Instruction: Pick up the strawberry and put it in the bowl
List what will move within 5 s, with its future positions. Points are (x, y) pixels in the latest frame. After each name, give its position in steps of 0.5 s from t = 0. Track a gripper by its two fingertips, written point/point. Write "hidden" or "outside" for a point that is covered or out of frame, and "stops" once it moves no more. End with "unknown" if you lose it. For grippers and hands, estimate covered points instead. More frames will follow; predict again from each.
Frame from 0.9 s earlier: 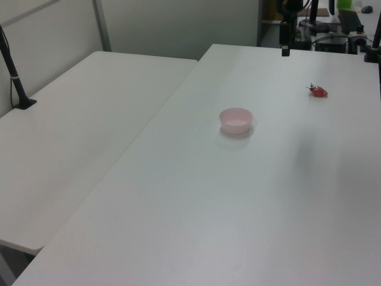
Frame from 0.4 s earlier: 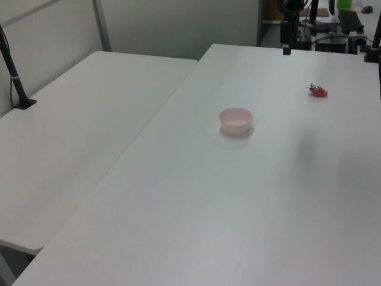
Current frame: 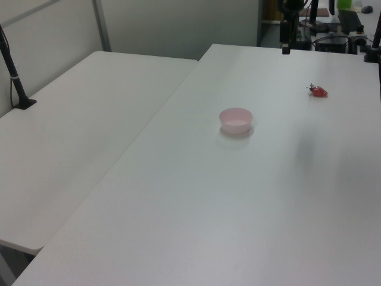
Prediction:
gripper: (292, 42)/(286, 54) (290, 38)/(284, 50) (290, 39)/(284, 50) (291, 36)/(284, 47) (301, 23)/(293, 33) (301, 23)/(293, 33) (298, 23)/(291, 34) (299, 26)/(291, 37) (310, 36)/(305, 47) (317, 57)/(311, 70) (318, 78)/(313, 92)

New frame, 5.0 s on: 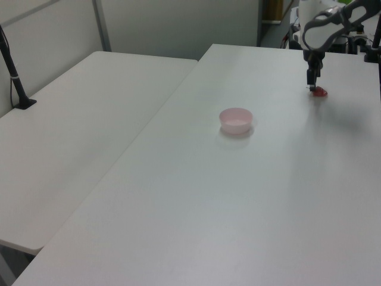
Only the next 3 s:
red strawberry: (318, 91) (319, 91) (318, 92) (306, 80) (283, 75) (249, 96) (233, 119)
gripper: (317, 77)/(313, 90) (320, 87)/(317, 98) (319, 91)/(318, 97) (315, 75)/(313, 81) (284, 71)/(281, 77) (250, 92)/(246, 97) (241, 107)/(232, 118)

